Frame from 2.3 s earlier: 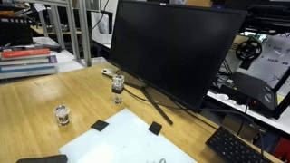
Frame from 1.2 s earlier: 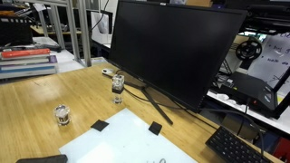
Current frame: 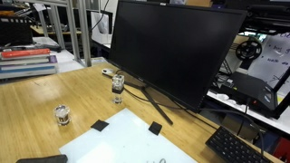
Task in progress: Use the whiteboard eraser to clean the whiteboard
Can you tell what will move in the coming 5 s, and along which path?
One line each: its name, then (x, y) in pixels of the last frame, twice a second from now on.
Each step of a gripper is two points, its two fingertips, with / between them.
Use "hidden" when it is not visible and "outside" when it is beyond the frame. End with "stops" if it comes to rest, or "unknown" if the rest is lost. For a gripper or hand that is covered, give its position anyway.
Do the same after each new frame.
black whiteboard eraser: (42, 161) (42, 161) (42, 161) (42, 161) (42, 161) (42, 161) (42, 161) (44, 161) (45, 161) (46, 158) (57, 145)
robot gripper: outside outside (41, 119)/(44, 92) (45, 132)/(50, 104) (32, 151)/(40, 120) outside outside outside outside (41, 161)/(44, 150) (51, 155)/(53, 138)

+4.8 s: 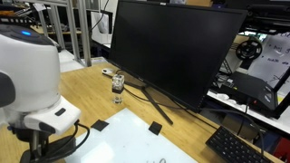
black whiteboard eraser: (48, 152) (70, 135) (104, 129) (118, 133) (131, 136) (136, 137) (142, 138) (151, 142) (163, 148) (169, 149) (171, 152)
robot gripper: (43, 161)/(44, 145) (65, 145)/(66, 128) (97, 139)/(101, 122) (110, 141)/(116, 125) (124, 144)/(131, 127) (130, 144)/(137, 129) (135, 146)/(143, 130) (144, 149)/(152, 134) (156, 154)/(164, 139) (162, 156)/(170, 141) (164, 159)/(172, 144)

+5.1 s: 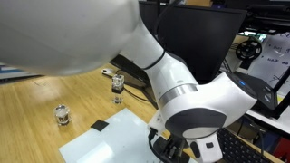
black whiteboard eraser: (171, 153) (167, 154) (162, 158) (155, 161) hidden hidden hidden hidden hidden hidden hidden
robot gripper: (164, 159)/(173, 144) (161, 161)/(169, 147) (156, 161)/(164, 150) (150, 161)/(158, 157) outside outside outside outside outside outside outside

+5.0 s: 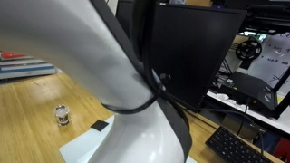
robot gripper: outside outside outside (152, 158)/(160, 144) (159, 155)/(168, 141) (158, 158)/(167, 144) (156, 160)/(164, 146) outside outside outside outside

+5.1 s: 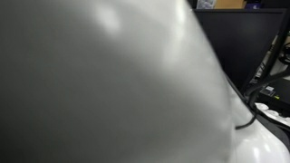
black whiteboard eraser: hidden hidden hidden (152, 161) (142, 161) (127, 160) (128, 158) (143, 156) (152, 158) (144, 160) (153, 161)
robot gripper: outside outside outside outside (135, 161)/(136, 153) (124, 161)/(127, 152) (126, 161)/(128, 150) (141, 161)/(142, 148) (150, 161)/(152, 150) (141, 161)/(144, 153) (149, 161)/(154, 154)

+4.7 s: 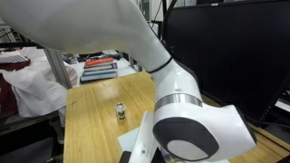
black whiteboard eraser: (140, 161) (159, 161) (174, 161) (184, 161) (185, 161) (187, 161) (187, 161) (187, 161) (187, 161) (187, 161) hidden
robot gripper: (137, 161)/(140, 154) (156, 161)/(161, 154) (170, 161)/(177, 156) (180, 161)/(188, 158) (180, 161)/(188, 158) (181, 161)/(190, 160) (182, 161)/(191, 159) (182, 161)/(191, 160) (182, 161)/(191, 160) (182, 161)/(191, 160) outside

